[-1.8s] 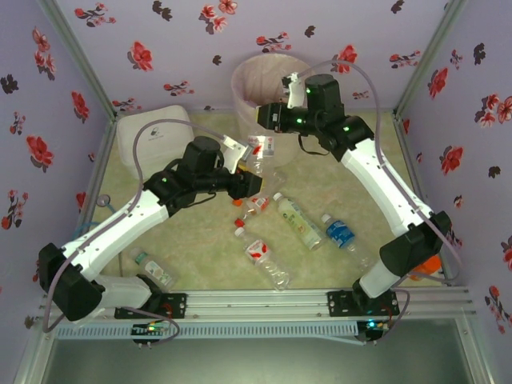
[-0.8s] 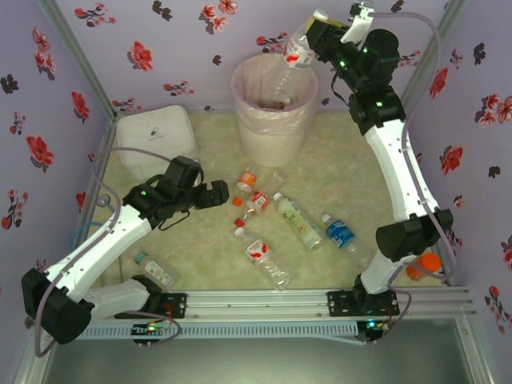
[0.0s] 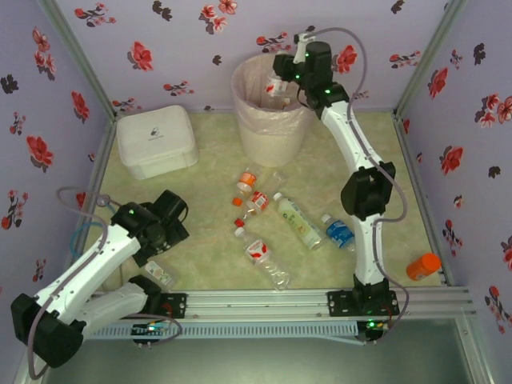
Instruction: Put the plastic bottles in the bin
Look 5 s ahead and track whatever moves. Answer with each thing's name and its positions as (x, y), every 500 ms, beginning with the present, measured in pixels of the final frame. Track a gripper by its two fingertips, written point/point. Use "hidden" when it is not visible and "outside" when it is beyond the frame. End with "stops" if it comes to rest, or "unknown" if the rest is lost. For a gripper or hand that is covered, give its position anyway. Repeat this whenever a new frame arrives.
clear bottle with red and white label: (275, 90) (271, 102) (268, 105) stops
clear bottle with green neck band: (154, 270) (156, 270) (157, 271) (170, 255) (188, 239) (196, 234) (200, 231) (203, 227) (203, 222) stops
robot's left gripper: (148, 254)/(176, 236) (150, 265)/(174, 242) (151, 267)/(175, 245) (166, 253)/(191, 235) (198, 208)/(224, 192) (188, 245)/(210, 224) (197, 248)/(214, 230) (198, 243)/(213, 229) (217, 188)/(223, 187) (253, 179)/(253, 179) (248, 183)/(257, 186)
robot's right gripper: (276, 59)/(284, 59) (267, 75)/(287, 74) (276, 65)/(302, 64) (291, 61)/(320, 58) (294, 69)/(323, 67) (295, 70)/(324, 67) (298, 73)/(327, 69) (300, 86)/(329, 84) (302, 118)/(328, 116) (271, 157)/(286, 157) (268, 147)/(283, 150)

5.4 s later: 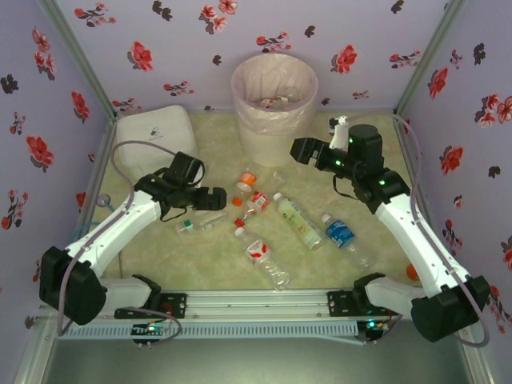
clear bottle with green neck band: (203, 221) (205, 221) (201, 234) (198, 236) (198, 233) (212, 190) (242, 176) (249, 175) (269, 125) (293, 59) (278, 82)
robot's left gripper: (193, 199)/(221, 200) (187, 217)/(214, 215) (191, 242)/(218, 239) (193, 256)/(219, 250) (199, 252)/(209, 248) (213, 215)/(223, 213) (244, 198)/(251, 201) (247, 199)/(254, 203) (236, 189)/(256, 199) (213, 199)/(237, 199) (214, 207)/(235, 206)
robot's right gripper: (292, 145)/(310, 149) (304, 152)/(324, 156) (303, 153)/(324, 158) (302, 153)/(322, 158) (301, 152)/(321, 156) (292, 149)/(307, 154) (254, 153)/(270, 157) (247, 156)/(258, 159) (259, 127)/(269, 128) (298, 43)/(313, 41) (274, 56)/(288, 56)

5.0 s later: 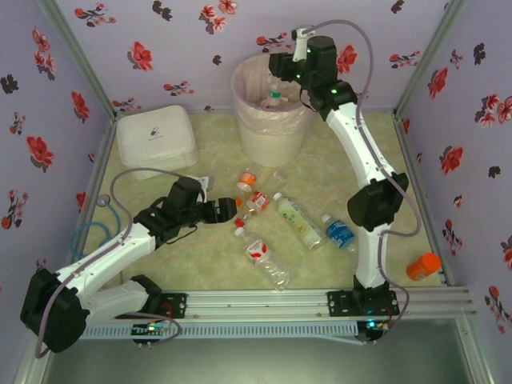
clear bottle with green neck band: (278, 82) (272, 96) (264, 96) (278, 102) stops
clear bottle with orange cap and label: (247, 181) (247, 181) (247, 181) (247, 181) (247, 181) (246, 179) (244, 176) (244, 174) (249, 174) (275, 147) (281, 117)
robot's left gripper: (214, 207)/(235, 206) (215, 209)/(235, 207) (214, 210)/(238, 208) (220, 197)/(241, 197) (227, 188)/(247, 190) (233, 192)/(246, 193) (226, 184)/(238, 185) (234, 192)/(244, 193) (238, 190)/(247, 191) (234, 188)/(254, 190) (231, 200)/(251, 201)
robot's right gripper: (273, 57)/(287, 56) (264, 79)/(276, 79) (261, 78)/(282, 78) (288, 72)/(315, 70) (326, 137)/(353, 137) (324, 155)/(348, 158) (307, 151)/(323, 156) (255, 155)/(271, 163) (249, 161)/(259, 165) (271, 138)/(283, 139) (306, 67)/(322, 67)

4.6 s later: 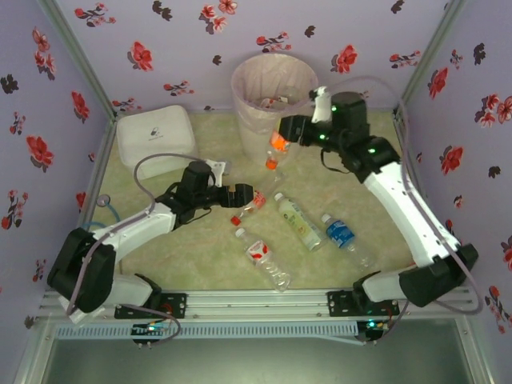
clear bottle with orange cap and label: (281, 140) (281, 111) (280, 85) (273, 92) (269, 91) (262, 90) stops
clear bottle with red cap and label: (258, 196) (258, 196) (258, 196) (258, 196) (258, 196) (258, 196) (258, 196) (258, 194) (256, 181) (265, 176) (274, 170)
robot's left gripper: (233, 190)/(253, 191) (231, 203)/(251, 204) (230, 210)/(249, 213) (235, 208)/(253, 212) (233, 206)/(258, 212) (237, 201)/(262, 209) (236, 205)/(258, 215) (241, 205)/(253, 211) (238, 192)/(251, 199) (248, 199)/(258, 206) (243, 192)/(265, 206)
robot's right gripper: (279, 125)/(292, 125) (303, 58)/(319, 59) (277, 69)/(290, 71) (266, 79)/(279, 81) (263, 80)/(288, 83) (302, 77)/(332, 78) (328, 159)/(357, 164) (323, 178)/(347, 189) (300, 165)/(317, 175) (276, 158)/(292, 165) (287, 145)/(297, 148)

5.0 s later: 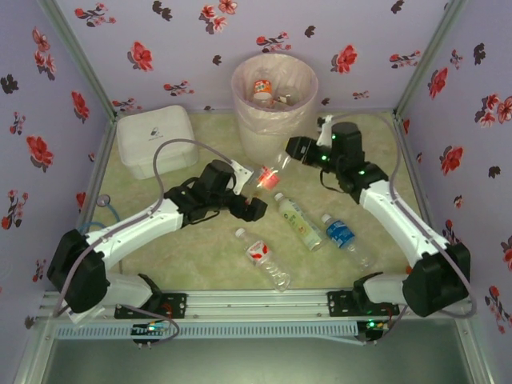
clear bottle with red cap and label: (274, 170) (318, 84) (302, 70) (281, 87) (281, 88) (279, 91) stops
clear bottle with red and white label: (265, 260) (265, 260) (265, 260) (265, 260) (265, 260) (265, 260) (265, 260) (265, 260) (265, 260) (264, 250) (260, 224)
robot's left gripper: (242, 192)/(265, 206) (227, 193)/(250, 201) (212, 198)/(237, 202) (199, 202)/(225, 204) (199, 202)/(225, 205) (200, 203)/(226, 206) (202, 204)/(227, 206) (204, 208)/(231, 210) (228, 246)/(256, 237) (250, 266)/(278, 254) (254, 255)/(271, 248)
robot's right gripper: (288, 144)/(298, 147) (336, 60)/(354, 59) (309, 44)/(325, 43) (280, 63)/(294, 61) (280, 64)/(294, 63) (275, 72)/(293, 75) (293, 59)/(319, 62) (302, 84)/(323, 86) (326, 107)/(357, 111) (323, 115)/(353, 119) (332, 117)/(362, 122)

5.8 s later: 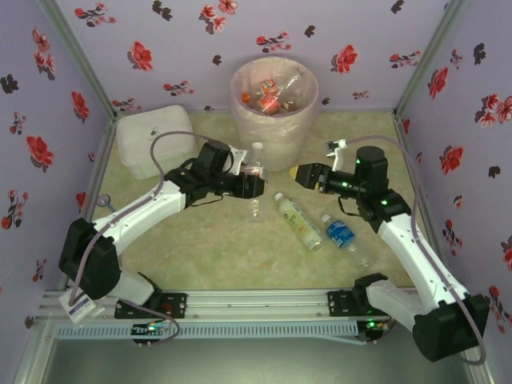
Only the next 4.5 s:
clear bottle with red and white label: (255, 183) (259, 189) (262, 189) (279, 155) (297, 105) (278, 92) (263, 83) (263, 85) (258, 83) (258, 83)
robot's left gripper: (253, 186)/(265, 187) (260, 191)/(268, 196) (257, 193)/(267, 200) (238, 180)/(257, 194) (215, 189)/(240, 190) (209, 196)/(234, 194) (209, 197)/(234, 195) stops
robot's right gripper: (292, 171)/(301, 174) (267, 170)/(279, 174) (263, 165)/(269, 167) (282, 140)/(289, 140) (324, 52)/(334, 54) (282, 58)/(291, 60) (267, 57)/(282, 59) (268, 60)/(294, 63) (289, 48)/(300, 49) (249, 91)/(258, 90)

